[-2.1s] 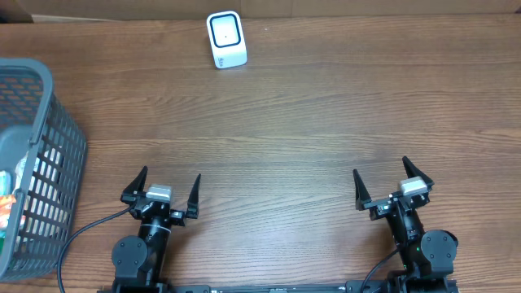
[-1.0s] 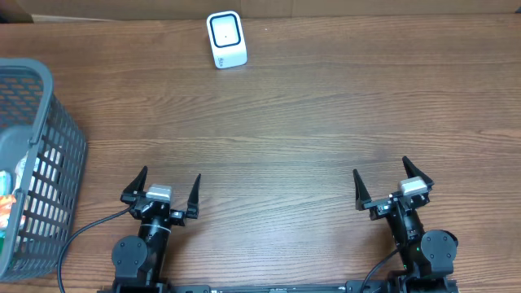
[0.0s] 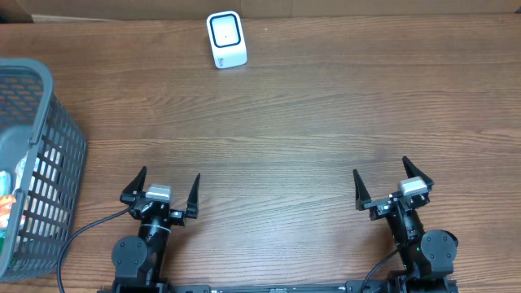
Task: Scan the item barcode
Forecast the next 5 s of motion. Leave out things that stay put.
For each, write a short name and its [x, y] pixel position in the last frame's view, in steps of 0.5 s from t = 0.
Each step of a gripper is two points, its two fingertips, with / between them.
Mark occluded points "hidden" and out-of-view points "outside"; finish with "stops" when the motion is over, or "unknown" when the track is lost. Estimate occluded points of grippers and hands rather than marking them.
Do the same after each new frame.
robot's left gripper: [147, 168]/[191, 175] [147, 168]/[191, 174] [147, 168]/[191, 174] [147, 168]/[191, 174] [146, 168]/[190, 174] [143, 168]/[188, 173] [136, 137]/[185, 144] [147, 111]/[194, 115] [149, 104]/[195, 102] [42, 97]/[93, 72] outside

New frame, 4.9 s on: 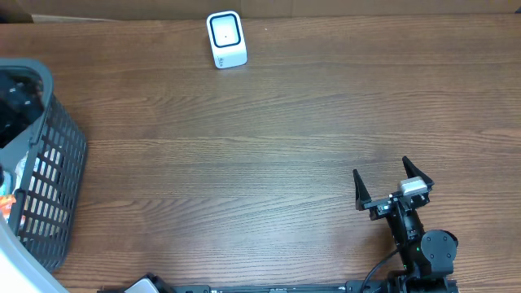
robot's left gripper: outside/[19, 89] outside outside outside outside outside outside/[25, 150] [12, 184]/[43, 158] [21, 185]/[51, 161] [29, 187]/[57, 165] [36, 187]/[58, 171]

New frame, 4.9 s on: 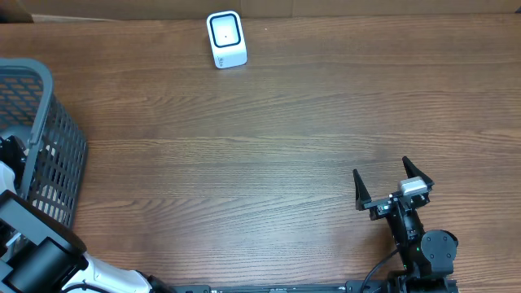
beige paper pouch: [37, 179] [37, 179] [37, 179] [37, 179] [28, 171] [14, 166] [7, 173] [5, 176] [28, 106] [161, 116] [230, 156]
orange tissue pack: hidden hidden hidden hidden [21, 199] hidden hidden [46, 188] [46, 188] hidden [46, 188]
robot's left gripper: [35, 188]/[59, 170] [35, 190]/[58, 172] [34, 189]/[57, 172] [42, 181]/[44, 180] [33, 178]/[35, 176] [19, 169]/[21, 167] [1, 160]/[3, 159] outside [19, 92]/[21, 90] [170, 110]/[172, 109] [236, 147]/[237, 147]

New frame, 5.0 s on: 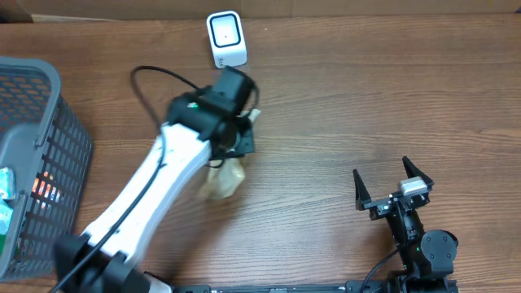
beige paper pouch: [230, 156] [250, 174] [263, 184] stops
robot's left gripper: [236, 147]/[237, 147] [259, 175]/[260, 174] [257, 166]/[285, 159] [231, 98]/[270, 90] [67, 99]/[112, 65] outside/[14, 82] outside outside [0, 201]/[21, 174] [24, 206]/[41, 184] [41, 199]/[54, 184]

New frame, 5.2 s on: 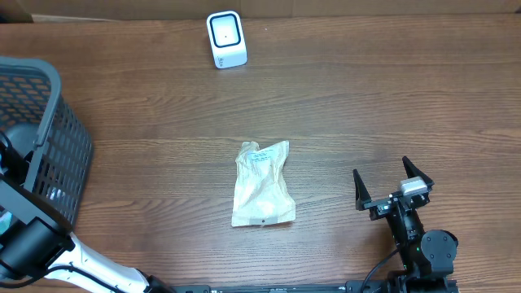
orange tissue pack: [46, 188] [23, 154] [51, 120] [154, 110] [216, 155] [222, 168] [224, 173] stops
robot's left gripper: [51, 190]/[51, 189] [37, 180]/[37, 180] [19, 98]/[20, 98] [166, 116]/[166, 116] [219, 170]/[219, 170] [212, 179]/[235, 174] [194, 121]/[229, 117] [64, 100]/[105, 77] outside outside outside

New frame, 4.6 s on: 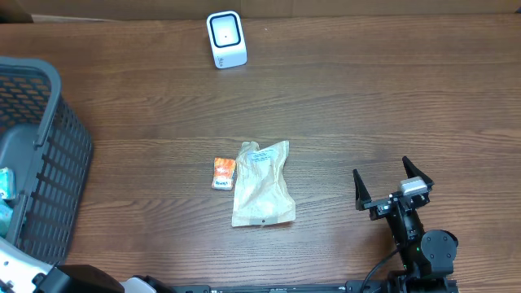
teal soft packet: [3, 216] [3, 216] [3, 216] [3, 216] hidden hidden hidden [18, 119] [125, 110] [186, 153] [202, 175]
teal and white tissue pack: [5, 183] [5, 183] [5, 183] [5, 183] [5, 183] [5, 183] [17, 174] [11, 171] stops
robot's left gripper: outside outside outside outside outside/[3, 211] [1, 223]/[1, 222] [19, 181]/[19, 181] outside [132, 109]/[132, 109] [189, 163]/[189, 163] [202, 181]/[216, 177]

